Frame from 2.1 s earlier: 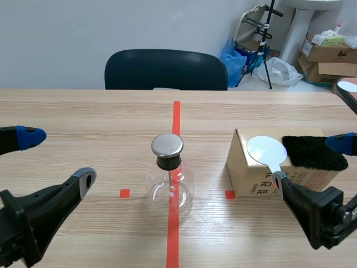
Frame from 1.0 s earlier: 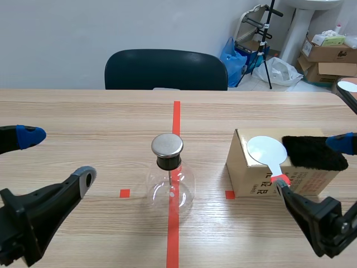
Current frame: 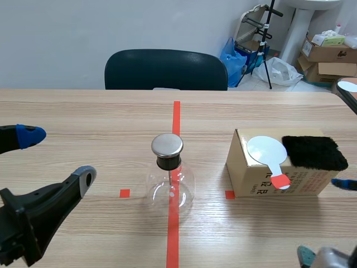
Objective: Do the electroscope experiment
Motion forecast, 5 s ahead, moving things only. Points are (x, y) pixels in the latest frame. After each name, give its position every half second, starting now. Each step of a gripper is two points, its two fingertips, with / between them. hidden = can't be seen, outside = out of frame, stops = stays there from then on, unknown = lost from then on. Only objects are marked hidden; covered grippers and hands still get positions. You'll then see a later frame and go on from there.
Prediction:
robot's right gripper: (302, 254)/(333, 192) (289, 232)/(311, 183) (280, 205)/(298, 161) (265, 204)/(281, 160) (268, 202)/(285, 158) (272, 191)/(282, 166) (276, 179)/(277, 178) stops

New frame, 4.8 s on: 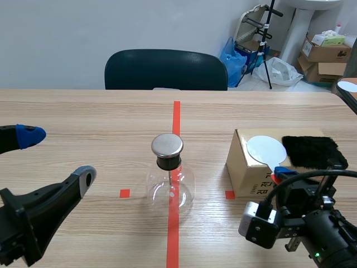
white plastic paddle with red-taped handle: (269, 156) (269, 156) (269, 156) (269, 156) (271, 156) (271, 156) (273, 144) (247, 108) (224, 117) (228, 122) (232, 131)
robot's left gripper: (48, 137)/(93, 169) (48, 137)/(93, 169) (48, 137)/(93, 169) (48, 137)/(93, 169) (48, 137)/(93, 169) (48, 137)/(93, 169) (48, 137)/(93, 169) (79, 168)/(79, 168) (107, 198)/(107, 198) (128, 194)/(128, 194) (129, 195)/(129, 195)
robot's right gripper: (276, 178)/(277, 177) (276, 178)/(277, 177) (277, 178)/(277, 177) (277, 178)/(277, 177) (278, 178)/(278, 177) (278, 178)/(278, 177) (281, 160)/(281, 159) (254, 128)/(254, 127) (235, 136)/(235, 135) (235, 142)/(236, 142) (237, 151)/(238, 151)

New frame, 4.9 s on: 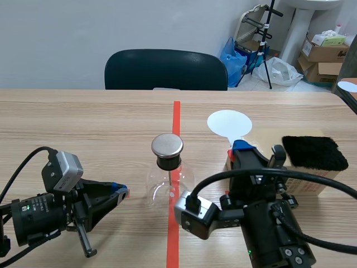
white plastic paddle with red-taped handle: (231, 131) (232, 131) (233, 131) (233, 131) (233, 131) (234, 131) (234, 131) (234, 131) (233, 131) (226, 133) (193, 141)
robot's right gripper: (237, 151)/(237, 151) (238, 151)/(238, 151) (238, 151)/(238, 151) (239, 151)/(239, 150) (239, 151)/(239, 150) (239, 151)/(239, 150) (239, 151)/(239, 150) (239, 151)/(239, 150) (239, 151)/(239, 150) (233, 152)/(233, 151) (201, 160)/(201, 159)

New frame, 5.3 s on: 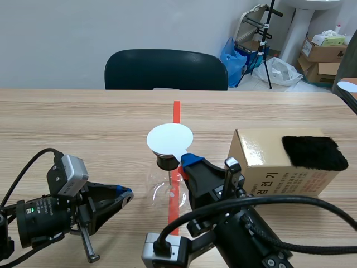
white plastic paddle with red-taped handle: (173, 146) (171, 147) (171, 147) (195, 141) (235, 132) (238, 131) (227, 132) (186, 142) (168, 148) (168, 148) (186, 141)
robot's right gripper: (187, 165)/(187, 165) (185, 167)/(185, 166) (185, 167)/(185, 166) (196, 161)/(197, 161) (242, 151)/(242, 150) (254, 150)/(255, 149) (233, 152)/(233, 151) (191, 164)/(191, 163) (183, 168)/(183, 167) (183, 168)/(183, 167) (195, 162)/(195, 161)

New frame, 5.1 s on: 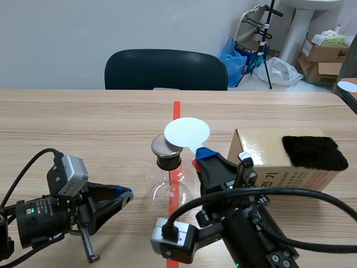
white plastic paddle with red-taped handle: (190, 140) (233, 131) (252, 130) stops
robot's right gripper: (201, 160)/(202, 159) (241, 151)/(241, 150) (255, 150)/(255, 149) stops

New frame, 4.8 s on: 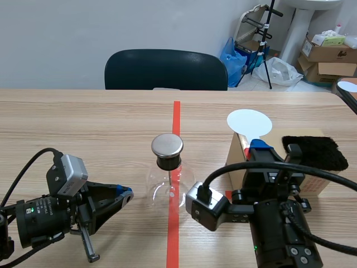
white plastic paddle with red-taped handle: (250, 130) (250, 130) (284, 135) (317, 140) (341, 145) (335, 168) (333, 169) (341, 164) (335, 164) (325, 164) (314, 164)
robot's left gripper: (133, 194)/(133, 194) (133, 194)/(133, 194) (133, 194)/(133, 194) (131, 195)/(131, 195) (83, 200)/(83, 200) (73, 218)/(73, 218) (65, 172)/(81, 264) (63, 170)/(81, 258) (62, 166)/(80, 252) stops
robot's right gripper: (254, 150)/(254, 149) (254, 150)/(254, 149) (263, 150)/(263, 149) (316, 175)/(317, 175) (354, 169)/(355, 169) (343, 195)/(343, 195) (328, 196)/(328, 196) (344, 188)/(344, 188) (343, 186)/(344, 185) (323, 189)/(323, 188) (316, 190)/(317, 190)

